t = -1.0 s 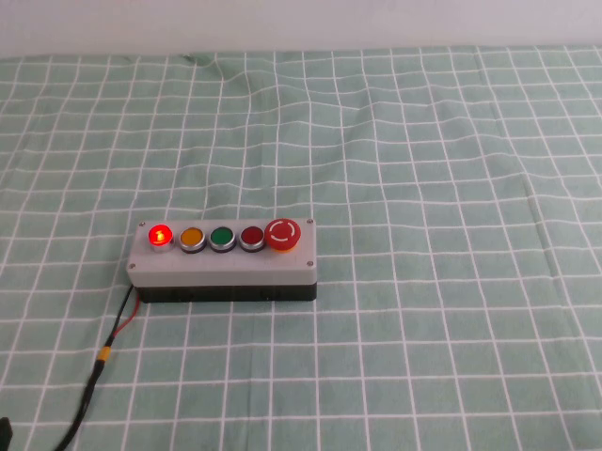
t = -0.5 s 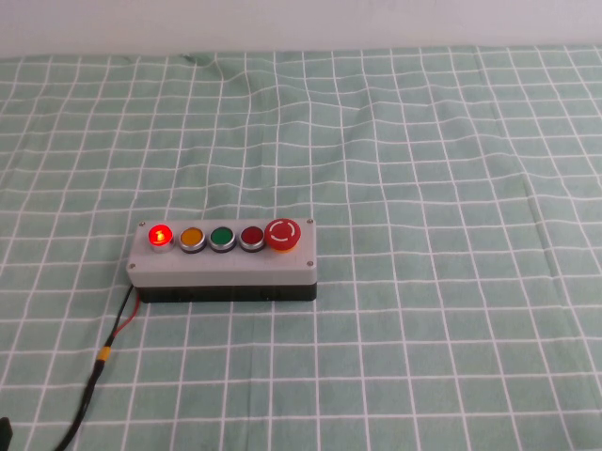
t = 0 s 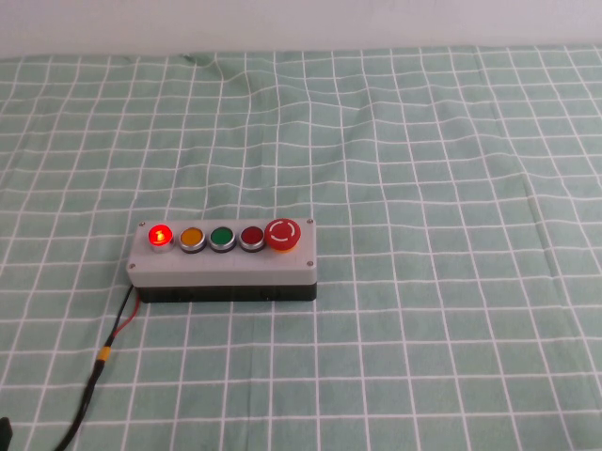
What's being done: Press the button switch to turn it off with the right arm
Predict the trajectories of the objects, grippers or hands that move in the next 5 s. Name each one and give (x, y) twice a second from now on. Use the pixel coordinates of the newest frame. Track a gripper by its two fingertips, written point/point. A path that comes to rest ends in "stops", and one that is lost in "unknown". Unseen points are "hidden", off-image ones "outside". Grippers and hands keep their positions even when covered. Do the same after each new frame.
robot's right gripper: outside outside outside outside outside outside outside (460, 68)/(461, 68) (201, 139)/(202, 138) (137, 213)/(138, 212) (132, 177)/(133, 176)

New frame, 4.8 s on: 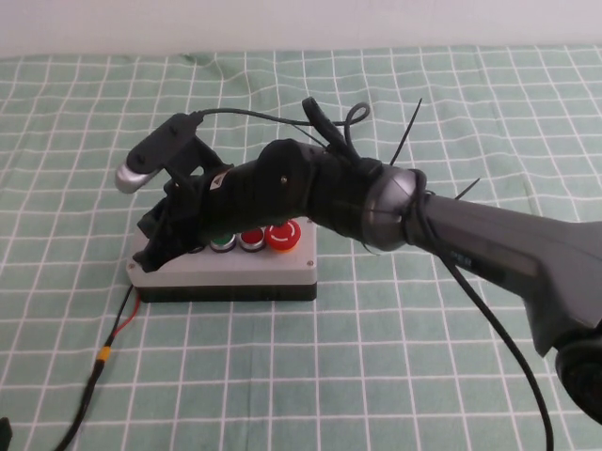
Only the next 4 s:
robot's right gripper: (149, 229)/(149, 229) (152, 41)/(152, 40) (391, 24)/(392, 23) (540, 279)/(541, 278) (596, 403)/(596, 402) outside outside outside outside

